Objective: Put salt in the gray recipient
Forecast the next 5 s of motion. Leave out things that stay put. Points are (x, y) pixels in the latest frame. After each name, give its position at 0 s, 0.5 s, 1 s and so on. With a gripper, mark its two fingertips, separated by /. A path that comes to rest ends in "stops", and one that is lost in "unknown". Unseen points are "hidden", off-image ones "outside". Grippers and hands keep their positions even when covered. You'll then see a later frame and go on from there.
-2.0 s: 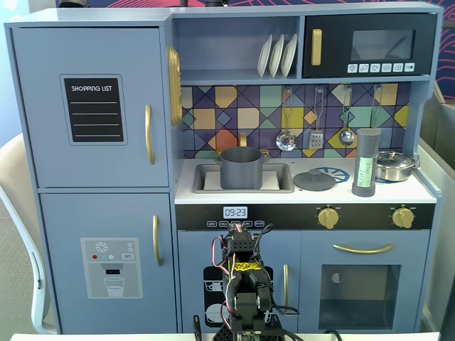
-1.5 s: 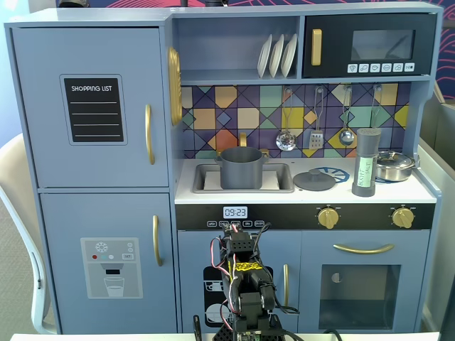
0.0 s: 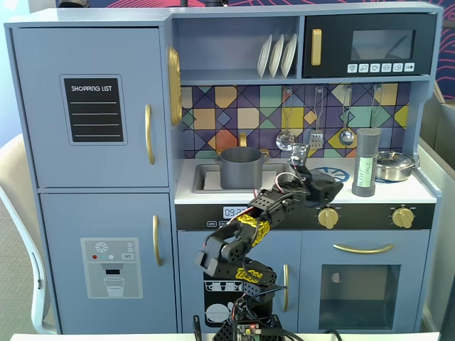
gray salt shaker with green label: (366, 162) (366, 162) (366, 162) (366, 162) (366, 162) (366, 162) (367, 162) (365, 158) (341, 142) (290, 122) (251, 109)
black robot gripper: (337, 181)/(343, 185) (338, 166)/(357, 171) (343, 166)/(368, 166) (355, 165)/(378, 165) (359, 161)/(387, 160) (359, 160)/(387, 159) (360, 158)/(386, 158) (357, 154)/(381, 156) (335, 137)/(356, 144) (284, 113)/(300, 127) (246, 96)/(255, 118)

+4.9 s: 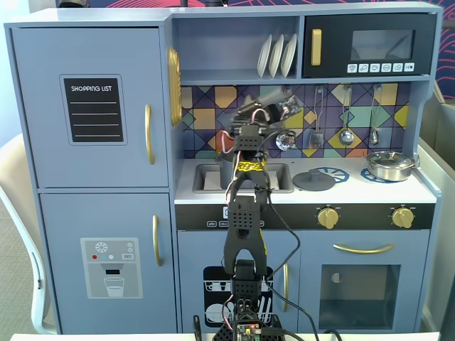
gray salt shaker with green label: (255, 109) (232, 108) (223, 111) (234, 129) (216, 110) (223, 121) (215, 115) (227, 127) (218, 120) (252, 117) (286, 113)
black robot gripper: (249, 97)/(261, 118) (235, 93)/(232, 118) (232, 99)/(215, 119) (244, 118)/(225, 136) (226, 100)/(208, 118) (234, 111)/(215, 128) (225, 105)/(207, 123) (239, 117)/(220, 134) (230, 111)/(210, 128) (254, 105)/(252, 123) (279, 99)/(293, 119)

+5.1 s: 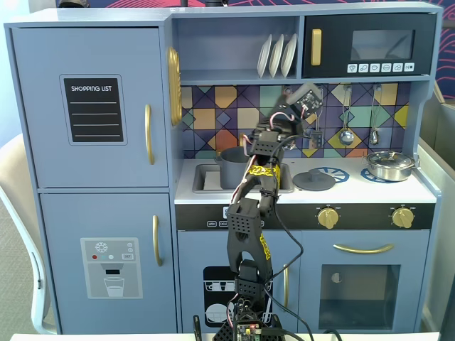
gray salt shaker with green label: (293, 112) (332, 124) (352, 150) (360, 159) stops
black robot gripper: (284, 98)/(301, 118) (324, 121)/(348, 127) (343, 146)/(368, 148) (352, 155)/(376, 155) (353, 157)/(378, 158) (352, 158)/(378, 157) (332, 171)/(354, 169) (299, 193)/(315, 192) (265, 216)/(275, 215) (250, 226)/(257, 226) (240, 233)/(244, 233)

